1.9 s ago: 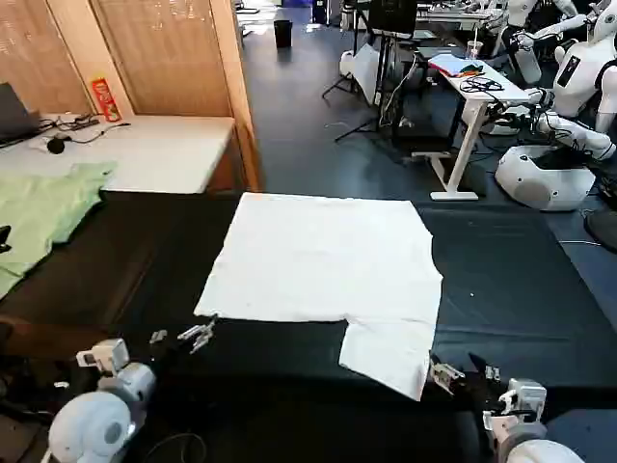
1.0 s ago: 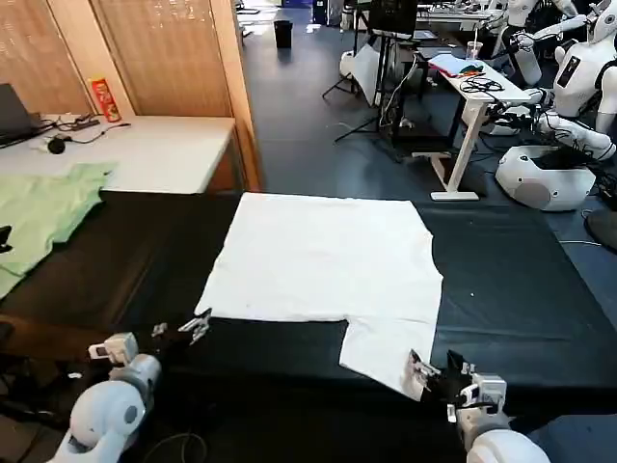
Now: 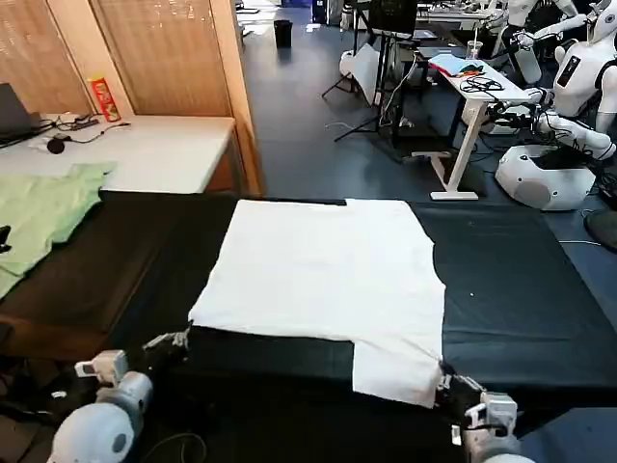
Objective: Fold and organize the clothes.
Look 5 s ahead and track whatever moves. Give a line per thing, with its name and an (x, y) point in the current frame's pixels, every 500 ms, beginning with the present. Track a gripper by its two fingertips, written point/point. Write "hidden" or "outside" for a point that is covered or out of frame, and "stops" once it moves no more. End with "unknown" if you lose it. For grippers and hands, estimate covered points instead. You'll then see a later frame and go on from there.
white T-shirt: (331, 282) (330, 287) (329, 263) (328, 258) (328, 258) (328, 261) (327, 274) (326, 287) (325, 297) stops
robot's left gripper: (193, 320)/(196, 319) (187, 314)/(188, 313) (197, 280)/(197, 280) (191, 267)/(220, 264) (186, 274)/(216, 270) (194, 290)/(222, 288) (206, 294)/(206, 294) (191, 317)/(191, 317) (161, 338)/(196, 338) (165, 298)/(199, 297) (204, 223)/(233, 222)
robot's right gripper: (447, 362)/(448, 362) (445, 308)/(446, 308) (439, 276)/(441, 276) (417, 271)/(446, 269) (426, 292)/(457, 287) (429, 309)/(448, 306) (440, 314)/(444, 314) (449, 344)/(453, 344) (436, 360)/(473, 356) (439, 270)/(474, 265) (414, 217)/(443, 215)

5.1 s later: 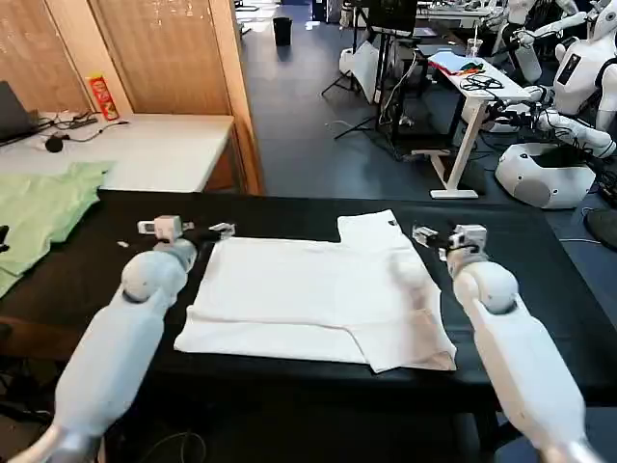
white T-shirt: (325, 299) (325, 299) (325, 299) (325, 299) (324, 299) (319, 303) (318, 311) (317, 320) stops
robot's left gripper: (210, 218)/(238, 218) (219, 232)/(245, 230) (230, 234)/(238, 234) (232, 238)/(235, 238) (227, 237)/(230, 236) (208, 238)/(211, 238) (198, 274)/(202, 274) (194, 296)/(198, 296) (176, 310)/(208, 311) (188, 279)/(219, 277) (203, 285)/(213, 283)
robot's right gripper: (409, 218)/(437, 216) (389, 224)/(415, 223) (390, 230)/(411, 229) (400, 230)/(402, 230) (408, 219)/(410, 219) (429, 245)/(431, 245) (427, 286)/(428, 285) (424, 303)/(426, 302) (419, 305)/(451, 298) (417, 273)/(448, 271) (411, 274)/(424, 274)

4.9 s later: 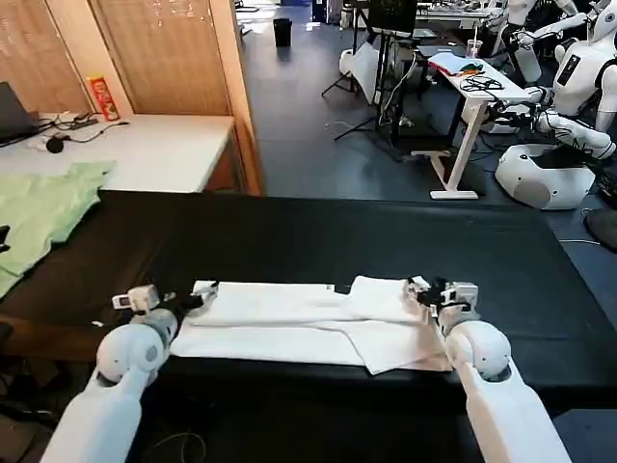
white T-shirt: (316, 323) (316, 322) (313, 319) (312, 318) (312, 318) (312, 318) (279, 316) (254, 312) (265, 312) (282, 314) (285, 314)
robot's left gripper: (198, 284)/(219, 280) (209, 284)/(209, 284) (189, 275)/(219, 272) (180, 272)/(209, 268) (185, 305)/(210, 301) (198, 310)/(204, 309) (179, 301)/(179, 301) (130, 281)/(130, 281) (228, 282)/(228, 282) (296, 286)/(296, 286) (320, 287)/(324, 287)
robot's right gripper: (410, 273)/(430, 273) (420, 276)/(422, 276) (408, 273)/(438, 274) (417, 272)/(449, 272) (412, 273)/(445, 272) (409, 272)/(442, 270) (413, 271)/(447, 270) (411, 275)/(445, 275) (424, 284)/(457, 285) (429, 290)/(463, 291) (425, 290)/(459, 291)

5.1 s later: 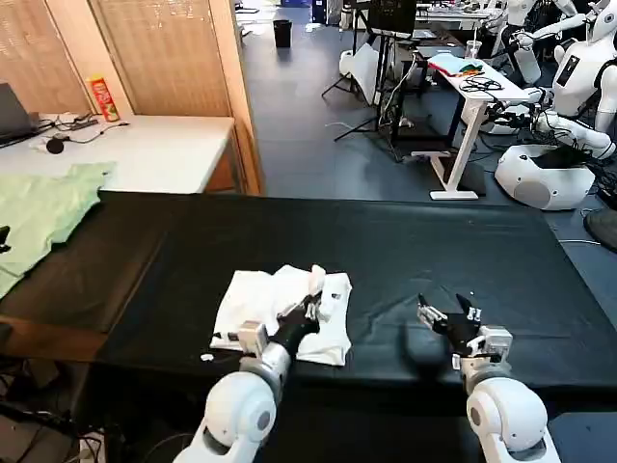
white T-shirt: (285, 314) (285, 314) (285, 314) (285, 314) (285, 314) (284, 314) (282, 313) (223, 303) (145, 280) (182, 290) (236, 304)
robot's left gripper: (307, 290)/(339, 289) (318, 282)/(347, 279) (255, 283)/(287, 282) (243, 285)/(275, 284) (216, 289)/(242, 279) (226, 299)/(234, 293) (234, 300)/(234, 300) (190, 282)/(190, 282) (100, 234)/(100, 234) (190, 255)/(190, 255) (272, 277)/(307, 285)
robot's right gripper: (423, 289)/(456, 290) (390, 286)/(422, 281) (327, 320)/(356, 305) (345, 333)/(376, 320) (349, 330)/(383, 323) (350, 327)/(384, 320) (349, 326)/(384, 319) (356, 321)/(391, 315) (356, 321)/(391, 315) (355, 325)/(389, 319) (343, 324)/(376, 318)

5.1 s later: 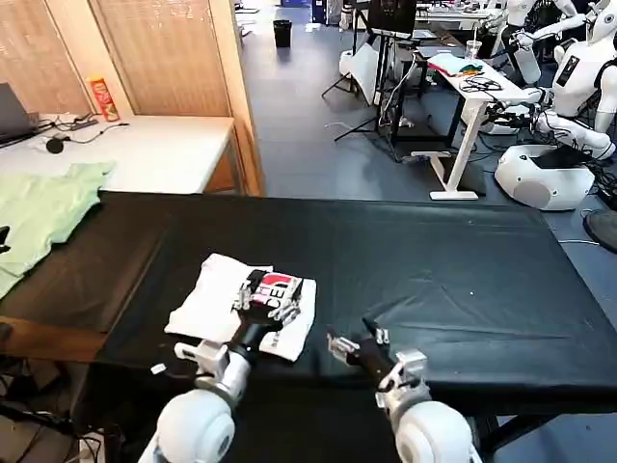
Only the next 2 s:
white T-shirt: (246, 307) (246, 307) (254, 306) (263, 305) (272, 304)
robot's left gripper: (274, 275)/(309, 283) (250, 278)/(285, 284) (231, 282)/(267, 286) (210, 287)/(247, 289) (191, 308)/(229, 309)
robot's right gripper: (337, 322)/(369, 316) (305, 313)/(332, 308) (307, 310)/(312, 309) (332, 298)/(361, 293) (381, 302)/(417, 293)

